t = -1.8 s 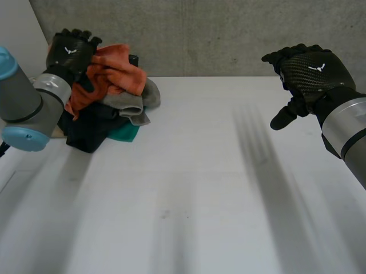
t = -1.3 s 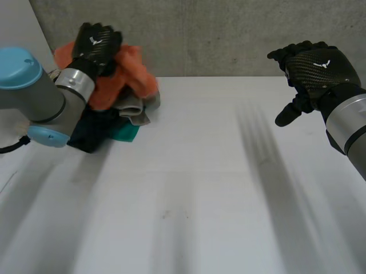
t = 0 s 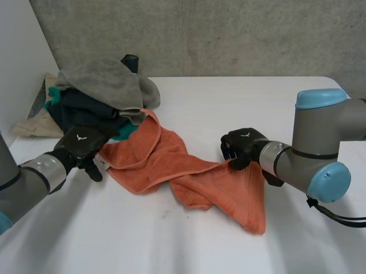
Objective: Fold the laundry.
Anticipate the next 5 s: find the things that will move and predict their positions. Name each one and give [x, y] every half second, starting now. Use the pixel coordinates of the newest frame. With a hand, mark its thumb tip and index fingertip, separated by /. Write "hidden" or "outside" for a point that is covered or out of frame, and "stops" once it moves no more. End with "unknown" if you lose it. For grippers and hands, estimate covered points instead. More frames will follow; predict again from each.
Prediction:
orange towel: [188, 172] [197, 169] [207, 165] [217, 161] [211, 143] [210, 134] [216, 131] [218, 131] [217, 132] [245, 121] [251, 130]
left robot hand: [99, 179]/[118, 134] [94, 157]/[104, 127] [90, 135]/[90, 120] [107, 148]/[107, 132] [111, 158]/[109, 135] [113, 165]/[122, 125] [106, 186]/[129, 151] [104, 182]/[126, 151] [96, 174]/[114, 147] [125, 192]/[139, 160] [134, 201]/[148, 166]
right robot hand: [231, 165]/[226, 157] [277, 148]/[266, 135] [323, 130]/[305, 113] [314, 155]/[295, 134] [307, 155]/[291, 132] [316, 153]/[300, 127] [324, 132]/[307, 105] [326, 125]/[310, 98] [325, 126]/[310, 101] [336, 78]/[325, 55] [340, 81]/[329, 59]

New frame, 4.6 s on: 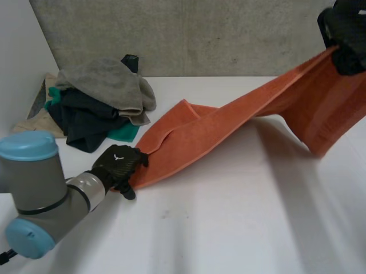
orange towel: [252, 119] [251, 133] [250, 147] [249, 160] [245, 161] [241, 161] [240, 160] [248, 161] [252, 113] [245, 109] [235, 158]
left robot hand: [132, 197]/[146, 163] [135, 202]/[148, 167] [137, 207]/[151, 171] [140, 212]/[153, 175] [140, 206]/[153, 172] [140, 200]/[152, 168] [140, 192]/[152, 163] [119, 153]/[126, 133] [111, 74]/[114, 59] [111, 89]/[115, 74] [105, 179]/[112, 162]
right robot hand: [339, 66]/[328, 43] [340, 85]/[329, 63] [341, 105]/[330, 83] [343, 125]/[331, 103] [340, 132]/[327, 109] [337, 138]/[324, 115] [335, 142]/[322, 119] [354, 144]/[345, 113] outside outside outside

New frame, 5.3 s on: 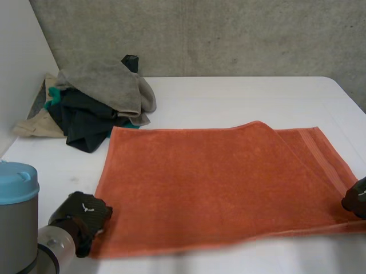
orange towel: [229, 187] [228, 187] [226, 187] [227, 190] [229, 195] [231, 201] [235, 190] [236, 179] [233, 174] [231, 174] [239, 174]
left robot hand: [101, 233]/[110, 214] [117, 249]/[131, 220] [134, 264]/[151, 226] [133, 270]/[151, 231] [122, 269]/[138, 236] [110, 269]/[124, 241] [116, 220]/[129, 192] [127, 170]/[136, 142] [135, 140]/[137, 115] [113, 158]/[117, 135] [98, 167]/[104, 135]
right robot hand: [360, 217]/[344, 204] [355, 203]/[339, 186] [349, 189]/[333, 168] outside outside outside [350, 160]/[333, 139] [341, 147]/[324, 121] [325, 127]/[311, 91] [344, 163]/[326, 127] [356, 185]/[335, 150]

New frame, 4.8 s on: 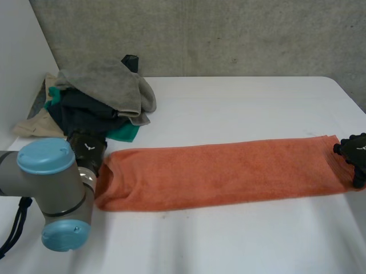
orange towel: [230, 174] [253, 175] [235, 176] [213, 177] [214, 178] [209, 181] [188, 181] [190, 183] [180, 190] [167, 198] [166, 198]
left robot hand: [100, 169]/[105, 146] [96, 163]/[103, 119] [101, 156]/[111, 105] [122, 154]/[134, 101] [175, 174]/[191, 127] [144, 185]/[152, 141] [118, 175]/[128, 117] [174, 177]/[186, 127] [171, 183]/[183, 134] [152, 190]/[165, 139] [148, 190]/[161, 135]
right robot hand: [356, 185]/[335, 150] outside outside [179, 174]/[165, 149] [269, 197]/[248, 152] [257, 195]/[241, 171] [162, 199]/[151, 181] [220, 187]/[209, 145] [222, 187]/[210, 137] [209, 190]/[197, 137] [202, 210]/[193, 155]

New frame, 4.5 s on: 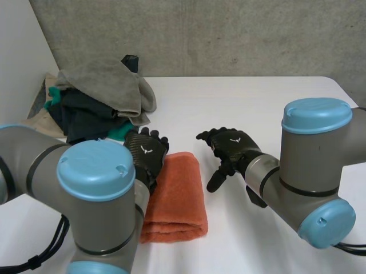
orange towel: [167, 198] [166, 198] [166, 198] [171, 191] [238, 152] [323, 114] [341, 116] stops
left robot hand: [152, 190]/[165, 139] [148, 190]/[161, 135] [143, 190]/[158, 131] [141, 190]/[156, 129] [155, 179]/[173, 118] [187, 175]/[212, 112] [201, 176]/[233, 110] [132, 113]/[150, 52] [91, 92]/[98, 65] [126, 73]/[129, 55] [100, 87]/[107, 63]
right robot hand: [209, 190]/[197, 137] [202, 210]/[193, 155] [195, 229]/[188, 173] [194, 209]/[188, 167] [254, 154]/[253, 130] [335, 120]/[340, 97] [350, 99]/[355, 58] [283, 106]/[270, 51] [252, 194]/[221, 142] [278, 173]/[251, 115] [284, 168]/[261, 110]

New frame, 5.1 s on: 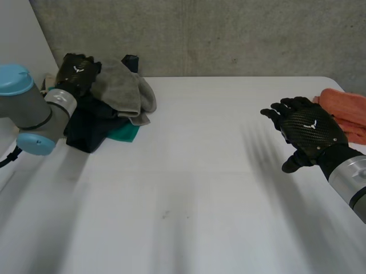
grey towel: [112, 88] [129, 90] [169, 130] [213, 191] [213, 191] [213, 191] [213, 191] [213, 191] [206, 186] [194, 177] [190, 174]
dark trousers: [93, 106] [93, 106] [93, 104] [94, 101] [94, 101] [91, 99] [89, 98] stops
left robot hand: [91, 91]/[100, 66] [124, 76]/[131, 56] [174, 110]/[188, 80] [197, 160]/[215, 117] [138, 126]/[141, 101] [108, 107]/[108, 78] [123, 127]/[130, 94] [164, 169]/[180, 139] [162, 174]/[179, 145] [131, 154]/[142, 126] [114, 154]/[124, 122]
right robot hand: [284, 170]/[261, 112] [285, 171]/[263, 114] [291, 170]/[272, 113] [284, 184]/[265, 127] [246, 229]/[218, 175] [242, 229]/[213, 174] [250, 230]/[223, 174] [259, 240]/[237, 183] [254, 220]/[230, 165] [240, 179]/[208, 129] [247, 180]/[222, 144]

